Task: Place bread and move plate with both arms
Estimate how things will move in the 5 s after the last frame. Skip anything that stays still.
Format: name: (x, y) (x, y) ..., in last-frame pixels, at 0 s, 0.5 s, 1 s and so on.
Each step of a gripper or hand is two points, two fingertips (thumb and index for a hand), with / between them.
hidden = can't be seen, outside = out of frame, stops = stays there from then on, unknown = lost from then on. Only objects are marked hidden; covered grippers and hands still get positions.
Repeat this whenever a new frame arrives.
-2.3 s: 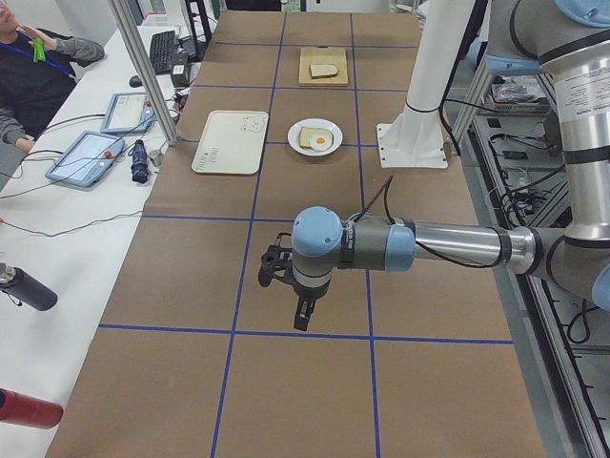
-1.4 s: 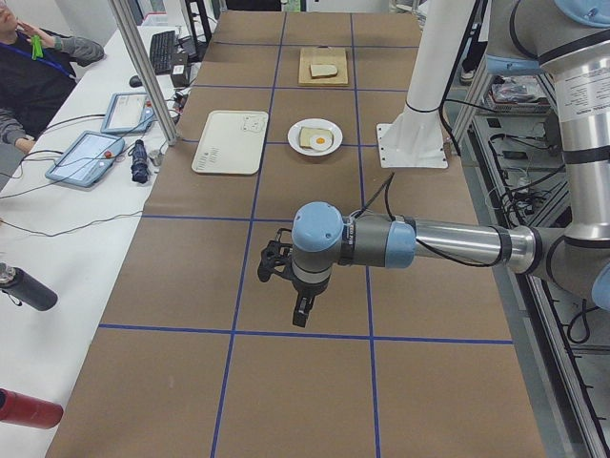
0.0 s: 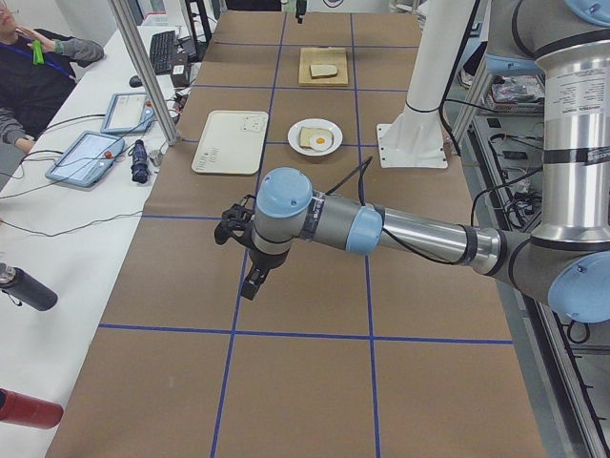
hand on the right: (30, 44)/(18, 29) (30, 45)/(18, 29) (30, 45)/(18, 29) (30, 44)/(18, 29) (30, 44)/(20, 30) (33, 45)/(24, 35) (35, 45)/(28, 39) (37, 46)/(30, 41) (37, 44)/(30, 40) (35, 39)/(28, 36) (34, 36)/(27, 34)
robot's right gripper: (299, 25)/(296, 20) (310, 50)/(308, 45) (318, 62)/(316, 57) (319, 66)/(318, 62) (319, 68)/(317, 64) (318, 68)/(318, 67) (318, 67)/(318, 67) (317, 65)/(317, 65) (315, 64)/(315, 64) stops

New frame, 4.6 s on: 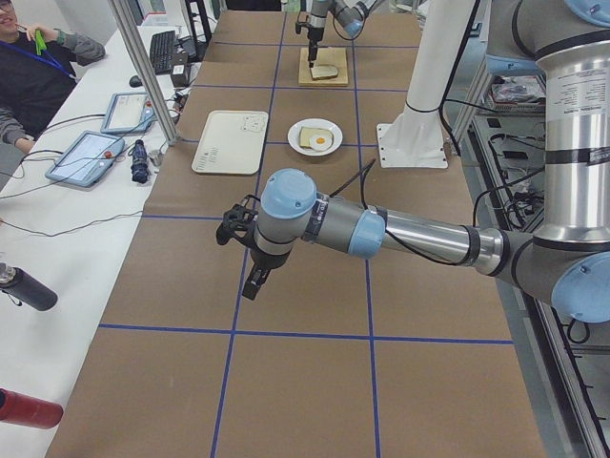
plain bread slice: (324, 72) (324, 72) (324, 72) (325, 72) (325, 72) (325, 69) (326, 65) (320, 60) (313, 64) (309, 86) (322, 115)
robot's right gripper: (311, 69)/(309, 63) (312, 68)/(311, 63) (313, 70)/(312, 66) (314, 71)/(313, 66) (315, 71)/(314, 70) (316, 66)/(316, 66) (316, 56)/(316, 56) (311, 48)/(311, 48) (298, 57)/(298, 57) (303, 84)/(303, 84) (320, 113)/(320, 113)

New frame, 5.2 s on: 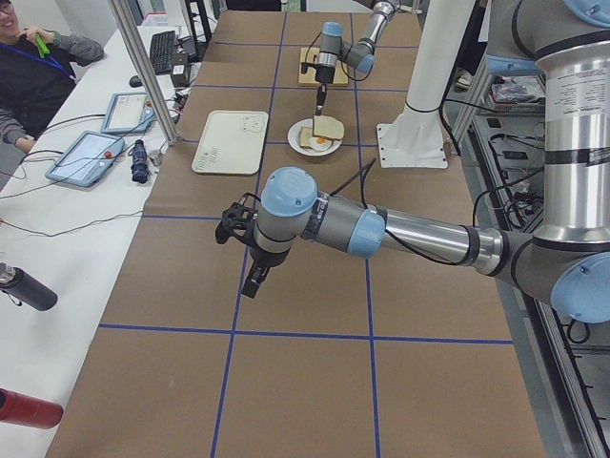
plain bread slice: (328, 128) (323, 131) (318, 134) stops
robot's left gripper: (251, 292)/(267, 260) (251, 293)/(267, 261) (251, 294)/(267, 262) (251, 293)/(267, 261) (249, 289)/(266, 258) (242, 258)/(260, 229) (264, 218)/(276, 190) (288, 202)/(291, 174) (302, 181)/(303, 156) (321, 161)/(320, 141) (320, 157)/(319, 145)
robot's right gripper: (321, 118)/(321, 117) (313, 122)/(313, 122) (308, 126)/(308, 125) (308, 127)/(307, 125) (291, 103)/(292, 98) (275, 72)/(275, 62) (288, 35)/(284, 26) (307, 14)/(303, 5) (311, 10)/(306, 1) stops

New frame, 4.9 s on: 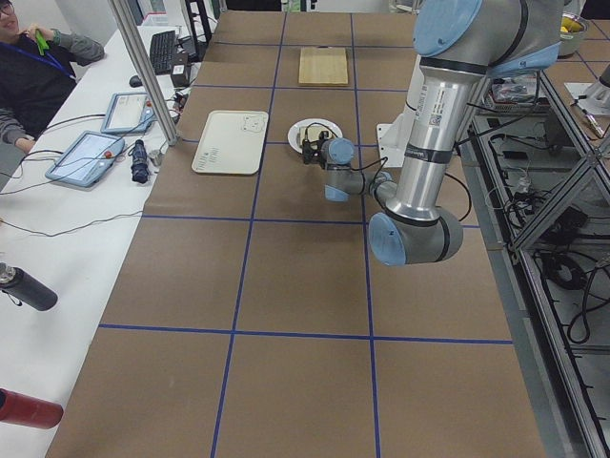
plain bread slice: (315, 135) (315, 135) (315, 135) (316, 135) (316, 134) (316, 133) (307, 126) (296, 120) (280, 117) (255, 122) (230, 127)
white round plate: (315, 137) (315, 137) (315, 137) (315, 137) (315, 136) (315, 135) (306, 129) (297, 123) (281, 121) (256, 126) (230, 132)
bread slice with fried egg: (315, 139) (315, 139) (315, 139) (316, 139) (316, 138) (316, 137) (307, 131) (297, 125) (281, 123) (256, 127) (231, 132)
green-handled stick: (41, 42) (41, 42) (40, 41) (40, 41) (39, 41) (38, 41) (37, 45) (35, 49) (34, 52) stops
hand on the right: (34, 37)/(28, 34) (34, 37)/(27, 34) (34, 37)/(27, 34) (34, 37)/(27, 34) (34, 37)/(27, 34) (33, 36)/(27, 33) (32, 39)/(25, 37) (31, 43)/(24, 41) (30, 45)/(23, 44) stops
robot's left gripper: (320, 157)/(320, 144) (319, 158)/(319, 147) (319, 158)/(318, 147) (319, 157)/(319, 148) (320, 156)/(320, 149) (321, 150)/(321, 149) (321, 145)/(321, 144) (313, 137)/(312, 136) (293, 131)/(292, 130) (257, 134)/(256, 133) (241, 139)/(240, 138)

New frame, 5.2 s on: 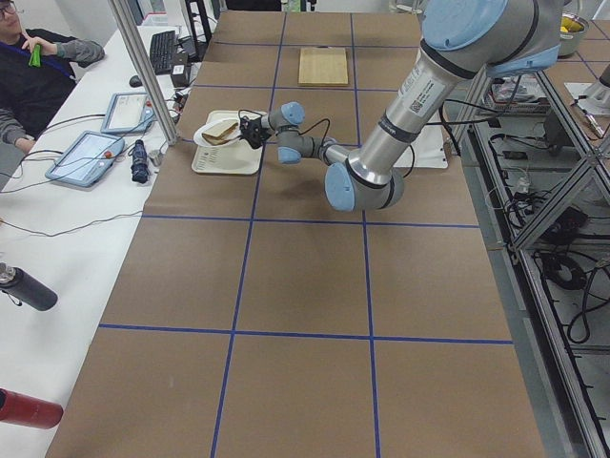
hand on the left: (33, 139)/(31, 150) outside outside outside outside outside outside outside outside (27, 47)/(34, 54) (35, 59)/(43, 64)
hand on the right: (30, 48)/(23, 47) (30, 48)/(23, 47) (30, 48)/(23, 47) (30, 47)/(23, 46) (30, 45)/(23, 44) (30, 44)/(23, 43) (30, 43)/(23, 42) (31, 43)/(23, 41) (32, 43)/(26, 38) (37, 47)/(33, 44) (50, 60)/(50, 63)
robot's left gripper: (240, 138)/(240, 137) (246, 137)/(245, 135) (256, 139)/(249, 124) (270, 146)/(264, 125) (272, 166)/(276, 150) (245, 210)/(260, 196) (237, 282)/(255, 258) (265, 345)/(277, 312) (276, 356)/(285, 320) (283, 338)/(292, 303) (295, 338)/(303, 303)

